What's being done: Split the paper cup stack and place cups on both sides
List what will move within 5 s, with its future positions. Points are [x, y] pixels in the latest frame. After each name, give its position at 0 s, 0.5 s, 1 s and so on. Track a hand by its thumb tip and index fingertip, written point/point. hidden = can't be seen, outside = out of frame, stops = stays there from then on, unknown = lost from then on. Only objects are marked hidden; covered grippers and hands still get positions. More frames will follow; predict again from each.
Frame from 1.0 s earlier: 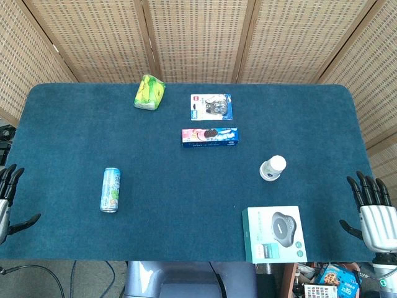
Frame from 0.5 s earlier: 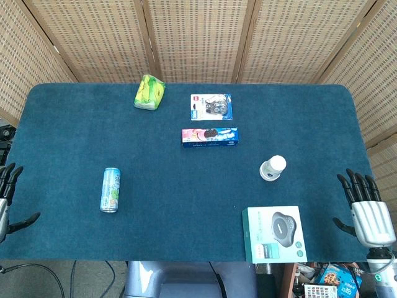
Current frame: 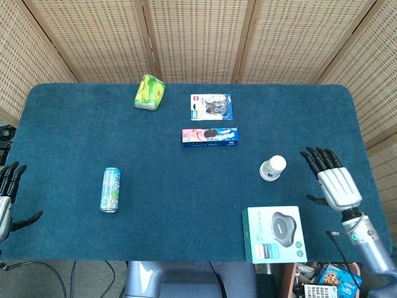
white paper cup with blue flower: [273, 168] [273, 168] [273, 168] [266, 168] [245, 158] [207, 156] [196, 157] [196, 156] [196, 157] [198, 157] [200, 156]
white paper cup with dark print: [272, 169] [272, 169] [272, 169] [265, 169] [242, 159] [203, 157] [192, 159] [192, 157] [191, 159] [194, 157] [195, 157]
left robot hand: [42, 212]/[26, 166] [42, 210]/[26, 165] [42, 208]/[27, 163] [42, 205]/[27, 161] [59, 183]/[51, 138] [104, 168]/[105, 123] [145, 161]/[149, 134] [164, 162]/[168, 142] [174, 158]/[177, 145] [178, 156]/[181, 147] [180, 154]/[182, 148]
right robot hand: [306, 196]/[301, 152] [286, 186]/[276, 150] [278, 179]/[270, 152] [270, 176]/[266, 155] [248, 166]/[248, 145] [211, 162]/[215, 141] [200, 163]/[205, 142] [201, 162]/[206, 141] [200, 163]/[206, 142] [202, 163]/[208, 142] [204, 163]/[210, 142]

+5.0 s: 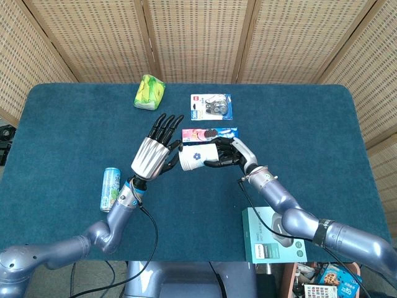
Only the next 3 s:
white paper cup with blue flower: [200, 156] [204, 155] [228, 149] [257, 156] [271, 164] [274, 166] [275, 166]
white paper cup with dark print: [195, 157] [195, 157] [160, 158] [126, 159] [121, 164] [128, 166] [128, 166]
left robot hand: [180, 154]/[182, 148] [180, 154]/[182, 148] [153, 148]/[154, 143] [122, 149]/[124, 144] [117, 157]/[122, 144] [110, 164]/[114, 130] [92, 165]/[89, 120]
right robot hand: [204, 163]/[210, 142] [207, 161]/[213, 141] [230, 156]/[236, 137] [259, 164]/[261, 144] [275, 172]/[269, 144] [290, 177]/[276, 137] [300, 179]/[290, 138]

